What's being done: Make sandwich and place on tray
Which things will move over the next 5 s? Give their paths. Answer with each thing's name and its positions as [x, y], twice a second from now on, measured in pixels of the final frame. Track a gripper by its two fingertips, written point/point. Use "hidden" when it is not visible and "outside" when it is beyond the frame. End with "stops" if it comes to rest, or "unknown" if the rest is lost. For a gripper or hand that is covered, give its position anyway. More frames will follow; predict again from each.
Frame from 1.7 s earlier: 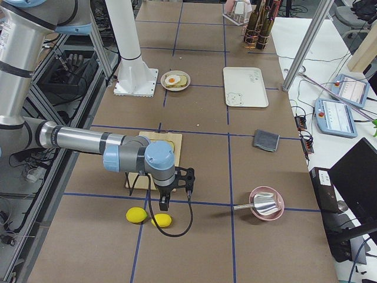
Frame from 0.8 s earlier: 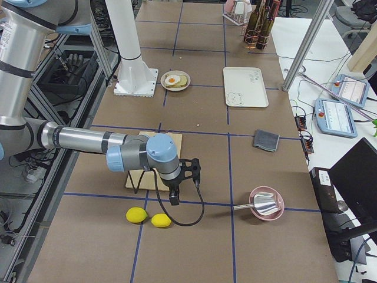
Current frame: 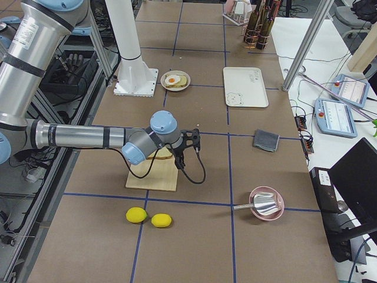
plain bread slice: [163, 150] [163, 150] [163, 150] [163, 150] [163, 150] [163, 150] [163, 148] [162, 146] [161, 140] [168, 116] [178, 92]
robot's right gripper: [182, 147]/[183, 165] [169, 144]/[167, 161] [164, 145]/[162, 161] [159, 149]/[157, 162] [156, 150]/[154, 162] [154, 150]/[153, 161] [153, 152]/[152, 158] [150, 152]/[150, 153] [149, 141]/[149, 142] [157, 119]/[157, 120] [175, 93]/[175, 94]

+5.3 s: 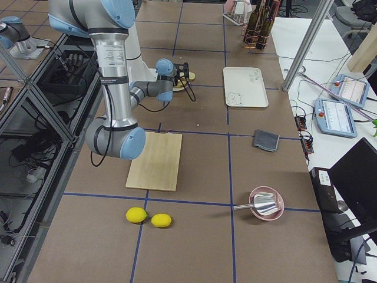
plain bread slice: [186, 76] [180, 77] [176, 77] stops
robot's left gripper: outside outside outside outside outside outside [222, 6]/[214, 9] [209, 33]/[203, 35] [192, 54]/[189, 57] [182, 67]/[181, 70] [181, 71]/[180, 73]
robot's right gripper: [177, 78]/[177, 78] [171, 76]/[171, 77] [170, 77]/[170, 79] [172, 72]/[173, 82] [193, 83]/[193, 95] [211, 105]/[213, 117] [208, 137]/[214, 152] [190, 166]/[193, 184] [185, 171]/[186, 190] stops

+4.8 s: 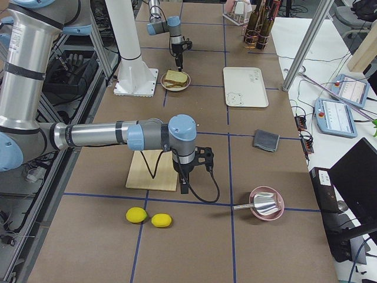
plain bread slice: [176, 77] [176, 77] [186, 75] [197, 73] [208, 71] [230, 74] [246, 77] [247, 79] stops
round white plate: [176, 81] [176, 81] [185, 79] [196, 76] [207, 74] [229, 78] [245, 81] [245, 83] stops
bread slice with fried egg: [176, 81] [176, 81] [185, 79] [197, 77] [208, 75] [229, 78] [245, 81] [246, 83] stops
robot's left gripper: [182, 70]/[180, 72] [179, 73]/[179, 74] [178, 74]/[177, 75] [181, 72]/[181, 72] [205, 66]/[205, 66] [237, 66]/[237, 66] [244, 72]/[244, 72] [245, 69]/[245, 73] [238, 47]/[236, 53] [228, 13]/[224, 19] outside/[211, 3]
robot's right gripper: [184, 173]/[185, 192] [184, 174]/[184, 193] [184, 174]/[184, 194] [184, 175]/[184, 194] [184, 175]/[185, 194] [184, 175]/[185, 195] [184, 176]/[184, 196] [183, 177]/[184, 196] [183, 177]/[183, 197] stops

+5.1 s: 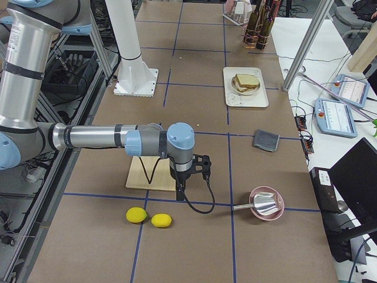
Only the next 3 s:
robot's left gripper: outside/[209, 3] outside/[197, 1] outside stops

